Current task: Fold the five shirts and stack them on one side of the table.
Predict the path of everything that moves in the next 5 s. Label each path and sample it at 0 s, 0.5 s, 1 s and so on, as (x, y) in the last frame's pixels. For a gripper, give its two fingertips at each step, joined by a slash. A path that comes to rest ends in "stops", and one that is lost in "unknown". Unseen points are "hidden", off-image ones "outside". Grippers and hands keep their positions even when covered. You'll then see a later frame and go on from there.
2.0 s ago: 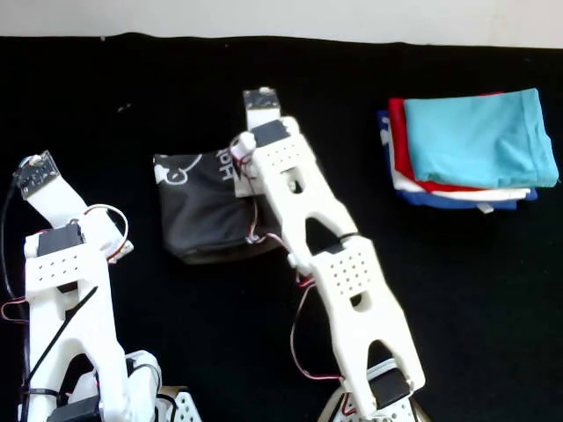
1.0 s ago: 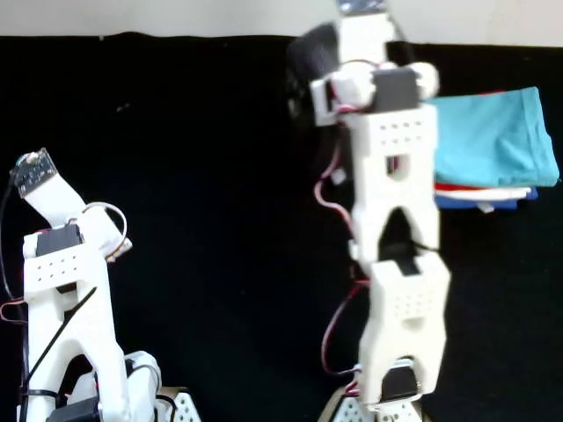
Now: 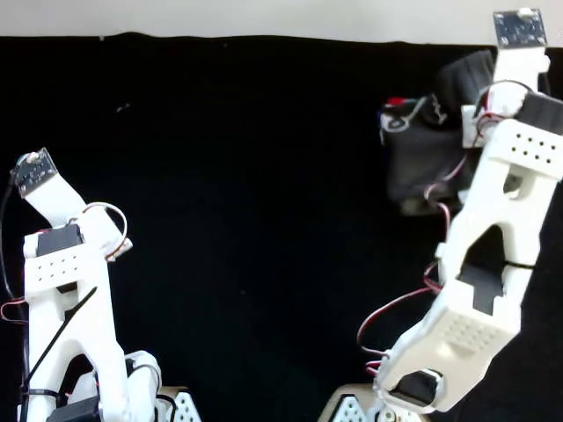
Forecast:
folded gray printed shirt: (458, 137) (472, 139) (481, 144) (486, 147) stops
left gripper: (90, 239)/(97, 235) (90, 239)/(97, 235) (90, 239)/(97, 235) (90, 239)/(97, 235) (90, 239)/(97, 235) (90, 239)/(97, 235) (90, 239)/(97, 235) (90, 240)/(97, 235) (101, 255)/(108, 251) (119, 278)/(126, 274) (138, 298)/(145, 295)
right gripper: (502, 123)/(509, 123) (527, 132)/(534, 132) (552, 131)/(560, 131) (534, 150)/(551, 150) (515, 149)/(533, 150) (494, 136)/(511, 137) (464, 147)/(478, 148) (439, 139)/(452, 140) (421, 155)/(433, 156) (401, 220)/(411, 222) (383, 279)/(393, 281)

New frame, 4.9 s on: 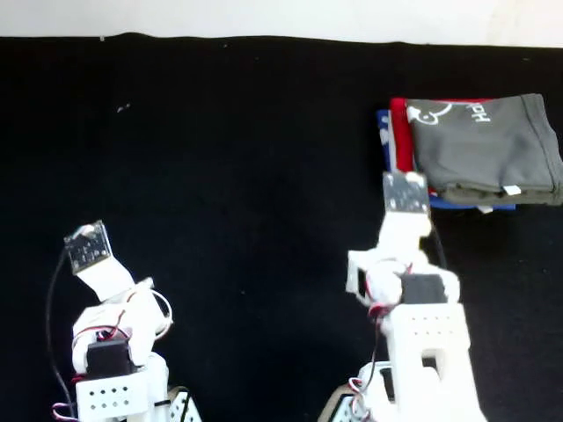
left gripper: (133, 296)/(140, 293) (152, 304)/(160, 303) (151, 309)/(159, 306) (148, 309)/(156, 306) (149, 309)/(156, 305) (150, 309)/(157, 305) stops
right gripper: (384, 273)/(394, 274) (380, 301)/(388, 302) (380, 309)/(388, 310) stops

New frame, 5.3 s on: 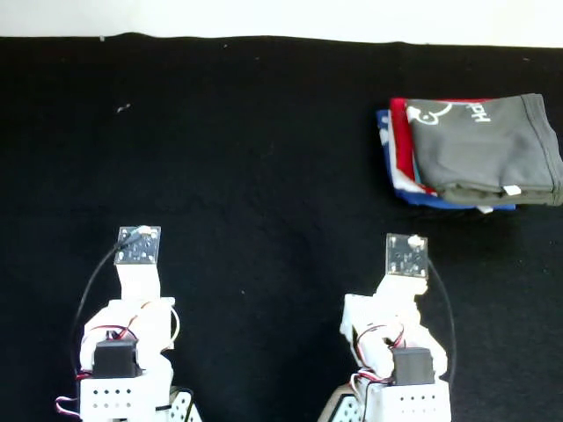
left gripper: (152, 308)/(160, 308) (152, 308)/(160, 308) (152, 308)/(160, 308) (152, 308)/(160, 308) (179, 313)/(187, 315) (189, 316)/(197, 316) (186, 313)/(194, 312) (186, 313)/(194, 312) (186, 313)/(194, 312) (176, 311)/(183, 309) (162, 309)/(169, 306)

